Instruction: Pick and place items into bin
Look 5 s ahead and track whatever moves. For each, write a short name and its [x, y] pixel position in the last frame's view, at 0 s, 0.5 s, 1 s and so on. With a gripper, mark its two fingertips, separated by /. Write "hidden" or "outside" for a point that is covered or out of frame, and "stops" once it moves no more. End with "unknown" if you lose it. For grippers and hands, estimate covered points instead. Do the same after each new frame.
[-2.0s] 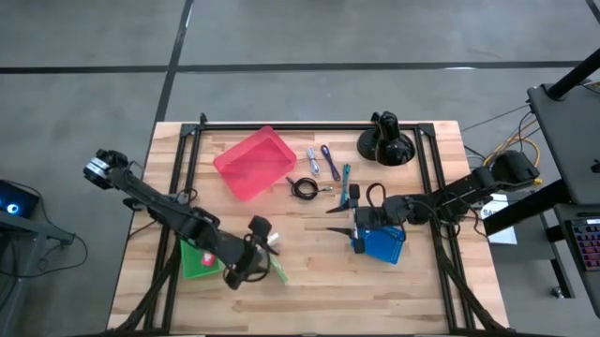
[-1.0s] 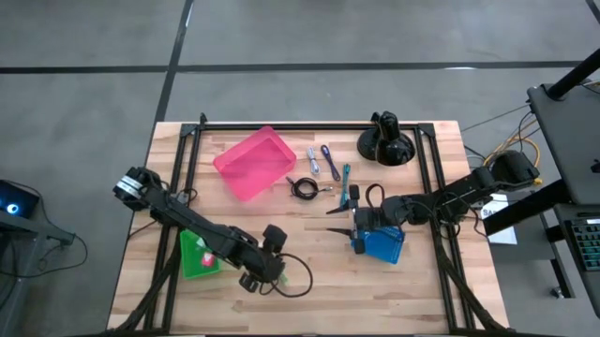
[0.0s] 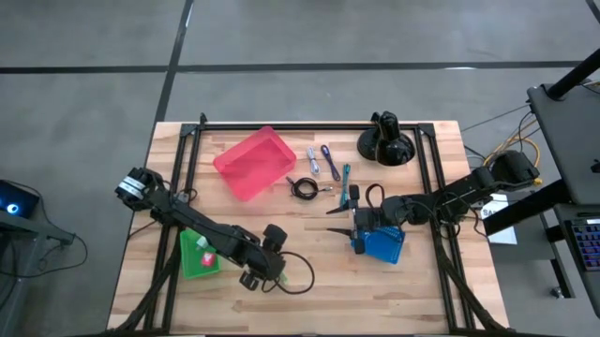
white and green box: [279, 271] [282, 269] [285, 266] [288, 265] [291, 254] [295, 235] [298, 216] [301, 211] [304, 206] [307, 201] [307, 200]
robot's left gripper: [279, 257]/[273, 267] [278, 261]/[276, 263] [278, 260]/[277, 261] [282, 261]/[282, 261] [290, 255]/[290, 256] [292, 234]/[291, 235] [289, 214]/[289, 215] [291, 205]/[291, 206] [296, 202]/[296, 203] stops
robot's right gripper: [326, 228]/[325, 214] [326, 228]/[325, 214] [326, 228]/[325, 214] [326, 228]/[325, 214] [326, 227]/[326, 213] [328, 228]/[327, 214] [325, 230]/[324, 216] [319, 217]/[319, 203] [318, 208]/[318, 195] stops

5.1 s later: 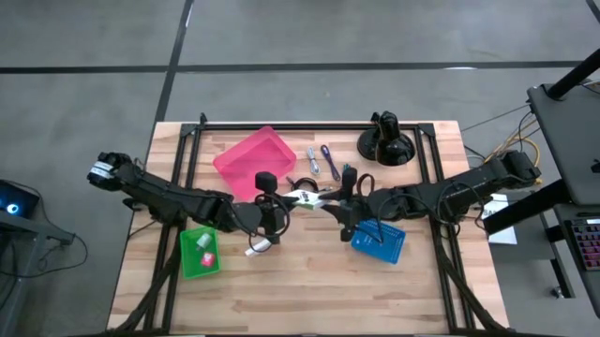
white and green box: [307, 199] [308, 197] [315, 190] [337, 192] [362, 209] [376, 228] [377, 239] [378, 235] stops
robot's left gripper: [298, 200]/[298, 201] [297, 196]/[297, 205] [278, 192]/[279, 202] [263, 187]/[265, 197] stops
robot's right gripper: [318, 203]/[318, 197] [319, 200]/[319, 198] [330, 191]/[330, 189] [353, 196]/[354, 194] [370, 213]/[370, 211] [386, 232]/[385, 229] [385, 243]/[383, 241] [387, 234]/[385, 233] [386, 234]/[385, 232] [383, 233]/[382, 232] [382, 231]/[380, 229]

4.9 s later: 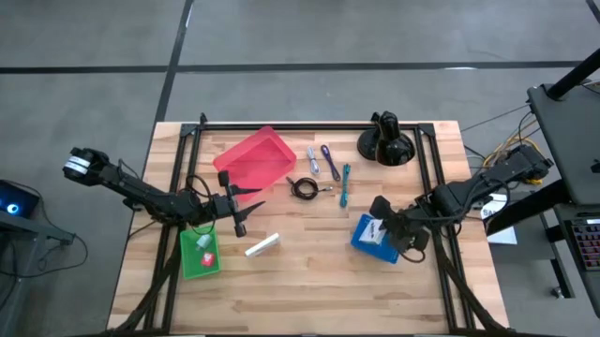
robot's left gripper: [262, 190]/[265, 200] [262, 190]/[265, 200] [262, 191]/[265, 200] [262, 191]/[265, 200] [262, 190]/[265, 200] [263, 191]/[265, 201] [273, 208]/[274, 217] [272, 235]/[274, 244] [263, 251]/[265, 261] [252, 256]/[255, 265] [242, 247]/[245, 256]
robot's right gripper: [382, 231]/[381, 230] [382, 232]/[380, 229] [382, 231]/[380, 229] [382, 232]/[380, 229] [379, 233]/[376, 230] [367, 238]/[365, 233] stops

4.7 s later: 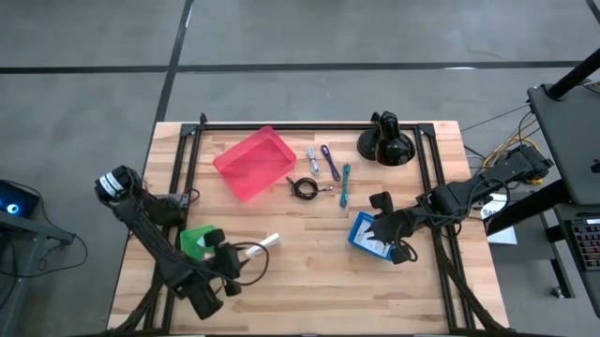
white box: [262, 245] [262, 245] [262, 245] [262, 245] [262, 245] [262, 245] [262, 244] [265, 243] [276, 242] [285, 240] [287, 238]
robot's left gripper: [246, 249]/[249, 258] [240, 245]/[243, 253] [240, 248]/[243, 256] [243, 250]/[246, 258] [246, 250]/[250, 258] [247, 246]/[250, 255] [249, 247]/[250, 250] [251, 249]/[252, 251] [264, 250]/[264, 252] [271, 243]/[272, 245] [272, 243]/[273, 244]
robot's right gripper: [367, 238]/[366, 234] [367, 238]/[366, 234] [367, 238]/[366, 234] [367, 238]/[366, 234] [367, 238]/[366, 234] [367, 238]/[366, 234] [367, 238]/[366, 234] [367, 238]/[366, 233] [351, 250]/[347, 242] [321, 255]/[317, 243] [307, 246]/[304, 235]

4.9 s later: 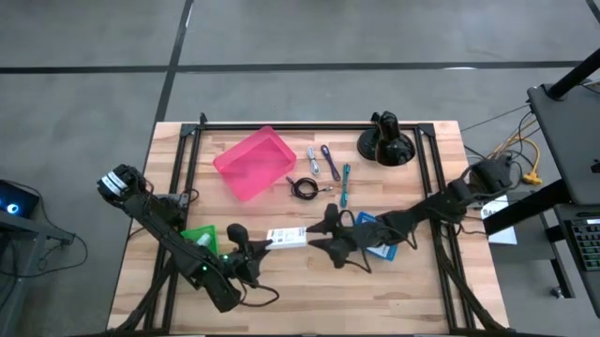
white box: [286, 238] [289, 239] [293, 237] [294, 237] [311, 228] [340, 219] [361, 231] [375, 237] stops
robot's right gripper: [307, 242]/[305, 232] [307, 246]/[304, 235] [306, 243]/[304, 236] [305, 241]/[305, 239] [313, 234]/[313, 233] [348, 227]/[348, 225] [376, 237]/[375, 235] [382, 238]/[381, 236] stops

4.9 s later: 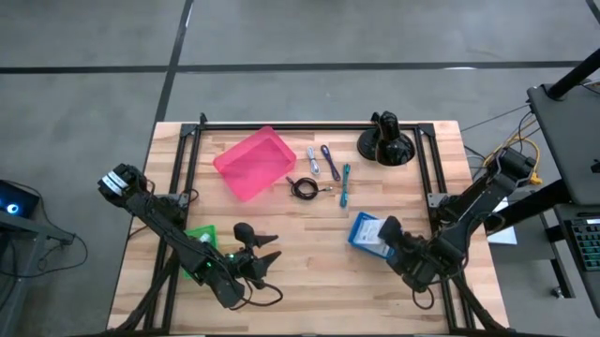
robot's left gripper: [278, 237]/[281, 251] [278, 237]/[281, 251] [278, 237]/[281, 251] [278, 236]/[282, 250] [289, 235]/[292, 250] [305, 204]/[307, 219] [299, 184]/[301, 197] [304, 186]/[304, 199] [303, 188]/[302, 200] [303, 189]/[302, 200] [302, 194]/[302, 195]
robot's right gripper: [381, 238]/[378, 234] [382, 245]/[379, 241] [378, 241]/[377, 237] [366, 231]/[367, 228] [378, 245]/[377, 242] [373, 230]/[373, 227] stops

